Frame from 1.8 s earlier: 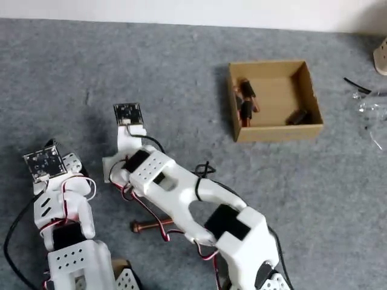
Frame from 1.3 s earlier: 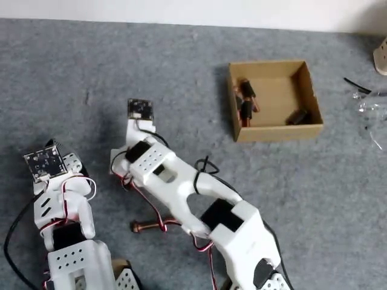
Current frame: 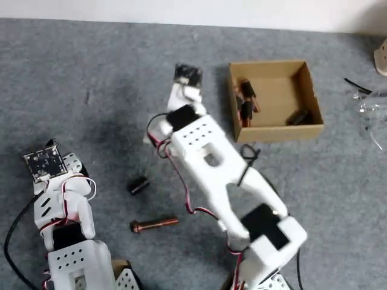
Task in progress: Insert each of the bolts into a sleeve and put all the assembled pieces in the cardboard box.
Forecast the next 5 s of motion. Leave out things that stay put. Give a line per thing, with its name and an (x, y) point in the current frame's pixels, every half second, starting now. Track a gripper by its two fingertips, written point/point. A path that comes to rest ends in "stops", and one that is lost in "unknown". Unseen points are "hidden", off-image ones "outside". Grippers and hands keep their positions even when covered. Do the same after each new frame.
right gripper: (166, 146)/(184, 150) (161, 156)/(180, 158) (156, 165)/(175, 165) (147, 176)/(166, 175) (132, 182)/(152, 183) (130, 183)/(148, 187) (131, 183)/(148, 192) (131, 184)/(147, 188) (131, 184)/(146, 185) (132, 184)/(145, 185) (139, 180)/(151, 182)

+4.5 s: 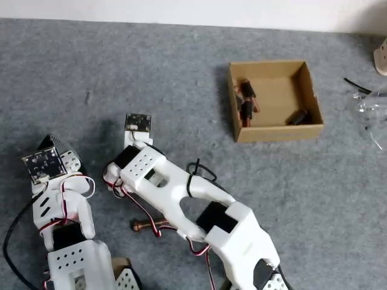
left gripper: (48, 135)/(51, 135) (48, 135)/(51, 135) (48, 135)/(51, 135) (50, 134)/(54, 134) (57, 141)/(61, 141) (67, 152)/(71, 153) (77, 164)/(82, 164) (125, 195)/(129, 197) (137, 207)/(135, 215) (149, 215)/(145, 229) (149, 217)/(147, 231)
right gripper: (132, 184)/(145, 185) (139, 180)/(151, 182) (189, 150)/(201, 154) (253, 148)/(265, 154) (273, 166)/(285, 171) (272, 175)/(284, 180) (271, 184)/(283, 188) stops

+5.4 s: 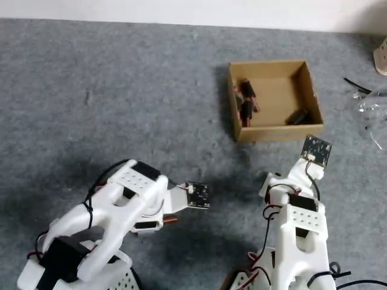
copper bolt: (152, 223) (152, 223) (151, 221) (128, 179) (128, 162) (128, 178) stops
left gripper: (144, 218)/(143, 233) (145, 222)/(145, 228) (145, 217)/(144, 224) (121, 176)/(121, 183) (120, 158)/(120, 169) (116, 149)/(117, 163) (118, 167)/(131, 168) (119, 182)/(134, 181) (120, 182)/(132, 180) (120, 182)/(130, 179) (121, 182)/(128, 178)

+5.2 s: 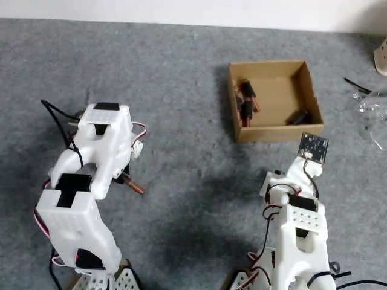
black sleeve: (278, 179) (278, 179) (278, 176) (278, 176) (278, 176) (259, 169) (228, 157) (198, 144) (180, 152) (162, 160) (161, 159)
copper bolt: (126, 179) (113, 138) (90, 127) (73, 155) (99, 150) (114, 147) (122, 146) (131, 145) (129, 133) (127, 121) (139, 133)
left gripper: (121, 182)/(128, 177) (107, 141)/(114, 135) (86, 129)/(93, 124) (77, 162)/(85, 158) (101, 154)/(108, 153) (115, 150)/(122, 149) (123, 149)/(130, 147) (131, 148)/(138, 146) (127, 135)/(135, 132) (124, 122)/(131, 118) (134, 131)/(143, 126)
right gripper: (271, 180)/(283, 182) (271, 179)/(283, 182) (271, 177)/(283, 179) (271, 177)/(283, 179) (271, 177)/(283, 179) (252, 170)/(265, 171) (221, 160)/(234, 158) (190, 149)/(203, 144) (172, 156)/(185, 149) (154, 163)/(167, 153) (153, 163)/(166, 152)

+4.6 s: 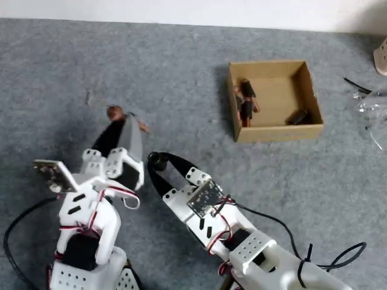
black sleeve: (158, 161) (162, 158) (164, 157) (163, 159) (162, 161) (162, 161) (162, 161) (165, 158) (183, 143) (208, 120) (234, 97)
copper bolt: (127, 119) (142, 136) (144, 141) (148, 147) (152, 152) (159, 158) (162, 161) (165, 158) (183, 142) (208, 119) (234, 96)
left gripper: (123, 119)/(131, 115) (137, 134)/(146, 129) (138, 137)/(147, 134) (144, 144)/(152, 141) (149, 151)/(157, 148) (147, 154)/(171, 154) (136, 149)/(177, 147) (112, 138)/(137, 134) (100, 134)/(109, 130) (100, 135)/(107, 133) (100, 137)/(104, 136)
right gripper: (150, 164)/(163, 154) (154, 163)/(167, 151) (156, 163)/(169, 150) (155, 164)/(168, 152) (155, 165)/(168, 154) (155, 165)/(168, 154) (155, 165)/(168, 154) (158, 162)/(171, 150) (175, 147)/(189, 136) (201, 123)/(215, 117) (226, 100)/(242, 97)

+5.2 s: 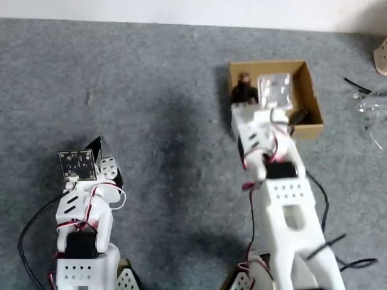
black sleeve: (244, 88) (265, 58) hidden (268, 101) stops
copper bolt: (244, 87) (265, 61) hidden (268, 105) stops
left gripper: (100, 137)/(103, 137) (100, 137)/(103, 137) (100, 137)/(103, 137) (100, 137)/(103, 137) (100, 137)/(103, 137) (100, 137)/(103, 137) (100, 137)/(103, 137) (100, 137)/(103, 137) (100, 137)/(103, 137) (100, 137)/(103, 137) (106, 148)/(110, 147)
right gripper: (236, 91)/(252, 89) (258, 61)/(272, 61) (262, 95)/(276, 95) (264, 85)/(286, 86) (269, 79)/(294, 81) (282, 67)/(313, 70) (289, 75)/(324, 77) (290, 100)/(325, 102) (291, 125)/(326, 126) (268, 155)/(297, 158) (259, 171)/(284, 172)

